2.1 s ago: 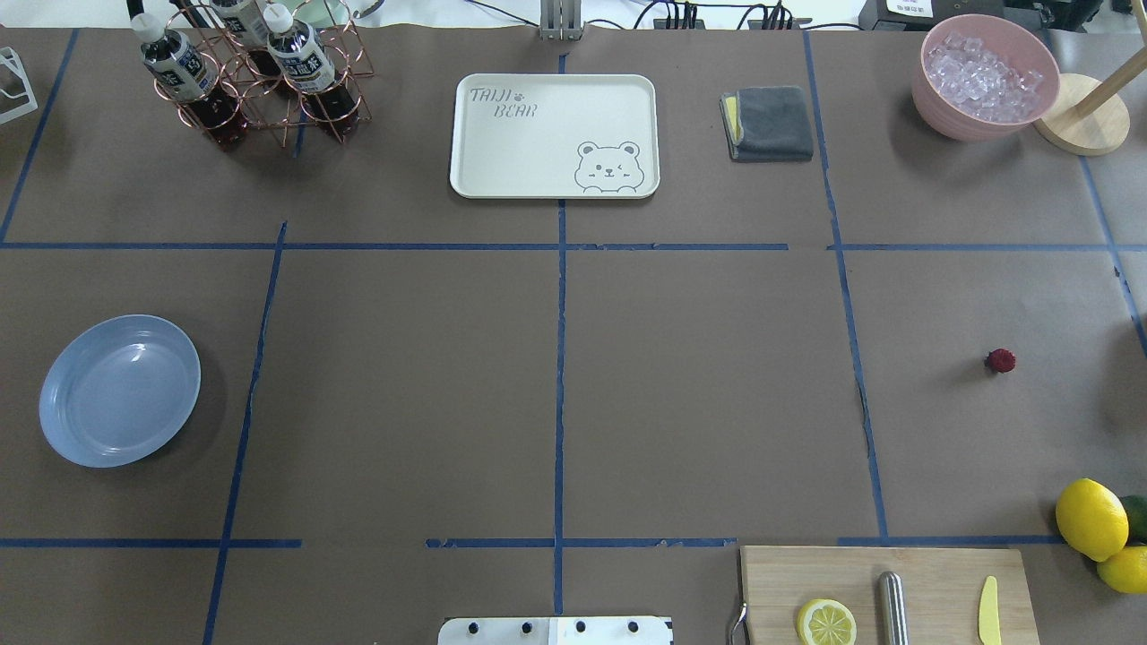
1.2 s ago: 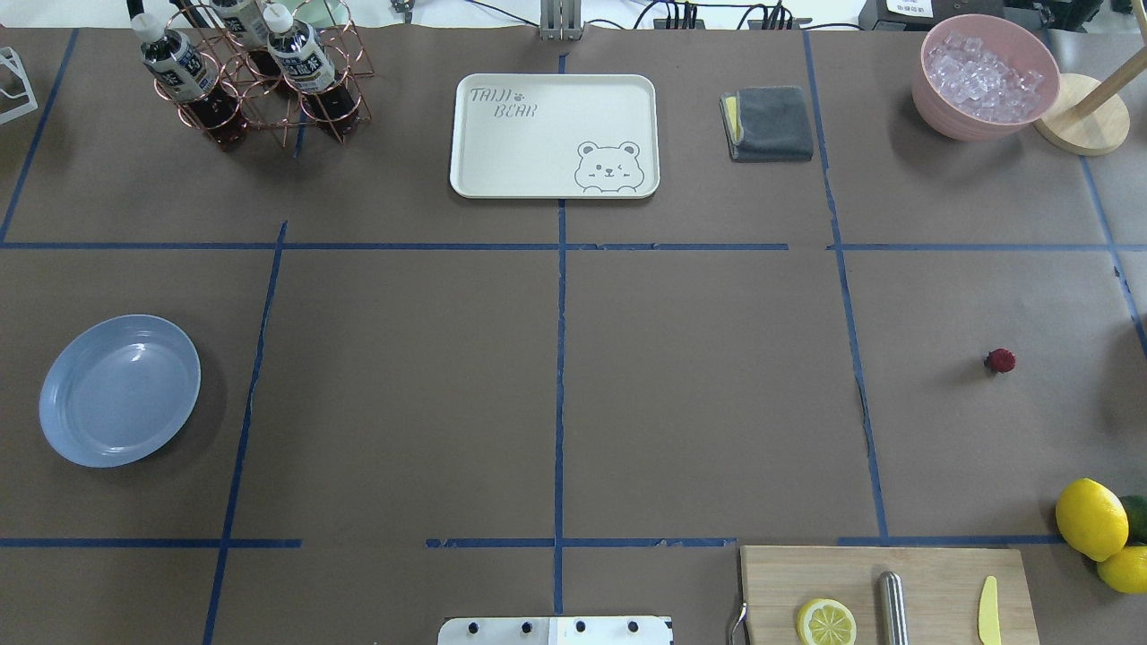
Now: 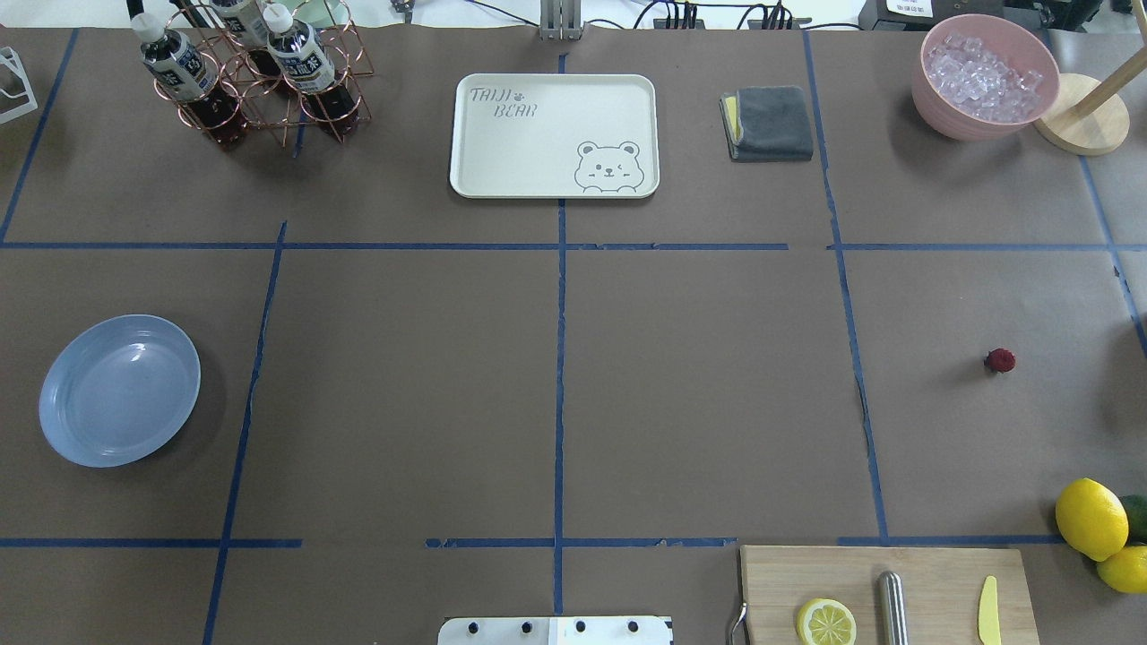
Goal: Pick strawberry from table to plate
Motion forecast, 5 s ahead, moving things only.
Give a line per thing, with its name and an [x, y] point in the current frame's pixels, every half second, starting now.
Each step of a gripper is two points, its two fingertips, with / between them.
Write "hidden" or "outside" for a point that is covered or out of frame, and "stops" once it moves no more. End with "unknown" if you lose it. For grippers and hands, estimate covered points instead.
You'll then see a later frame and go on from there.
blue plate: [120, 391] [120, 391] [120, 391] [120, 391] [118, 390] [185, 359] [295, 320] [519, 354] [557, 362] [563, 368] [566, 371]
robot's left gripper: outside outside/[14, 332] [10, 344]/[56, 363] [43, 365]/[81, 382] [67, 376]/[75, 380] [117, 345]/[120, 345] [265, 322]/[269, 321] [448, 369]/[451, 368] [492, 380]/[495, 379] [495, 383]/[499, 382] [493, 385]/[507, 380]
robot's right gripper: outside outside outside outside outside outside outside outside outside outside [1133, 319]/outside

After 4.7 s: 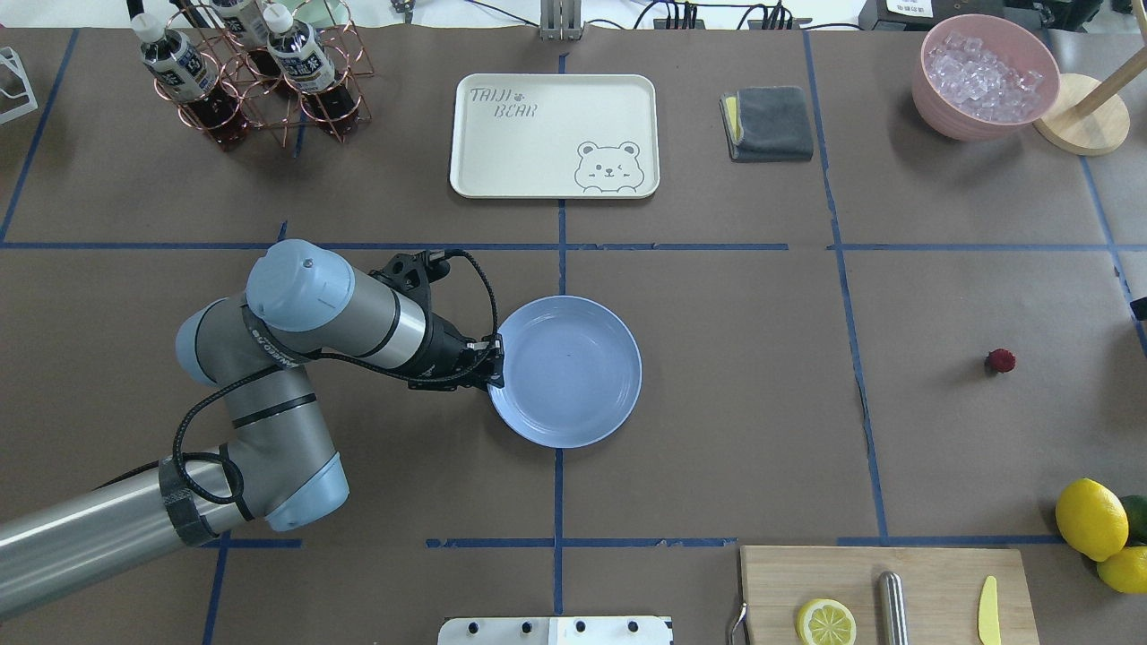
red strawberry: [1000, 360] [1000, 360] [1000, 360] [1000, 360] [1000, 360] hidden hidden [733, 346] hidden hidden hidden
robot's left gripper: [497, 385]/[501, 383] [488, 386]/[511, 378] [489, 383]/[512, 376] [487, 383]/[511, 375] [486, 383]/[512, 375] [486, 382]/[512, 374] [448, 344]/[474, 334] [297, 295]/[323, 292] [100, 271]/[129, 276] [62, 267]/[95, 274] [63, 267]/[96, 275]
robot's right gripper: [1145, 313]/outside [1116, 328]/outside [1038, 354]/[1104, 347] [975, 361]/[1038, 358] [978, 362]/[1033, 359] [990, 364]/[1015, 362] [932, 347]/[955, 346] [692, 348]/[715, 352] [544, 354]/[567, 360] [545, 373]/[567, 379] [551, 374]/[574, 380]

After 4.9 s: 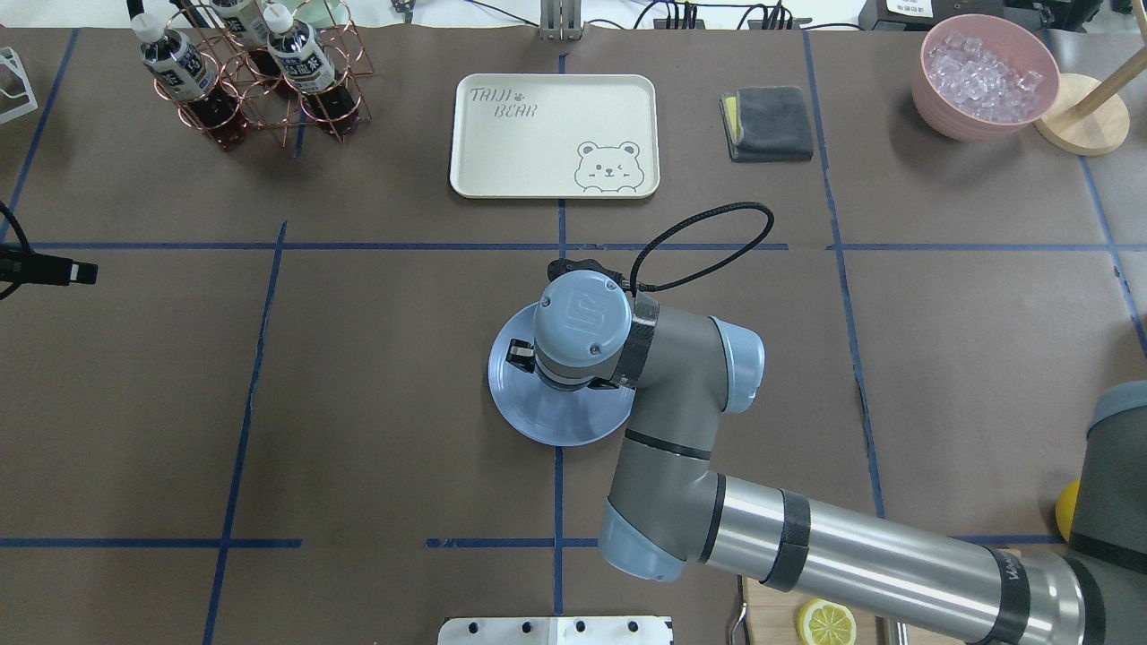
robot's left gripper: [62, 267]/[95, 274] [64, 267]/[98, 274] [65, 266]/[98, 273] [47, 275]/[80, 285] outside outside outside outside outside outside outside
robot's right gripper: [550, 375]/[573, 381] [553, 372]/[575, 378] [537, 362]/[594, 376] [604, 345]/[675, 359] [817, 311]/[893, 313] [1060, 282]/[1136, 274] outside outside outside outside outside

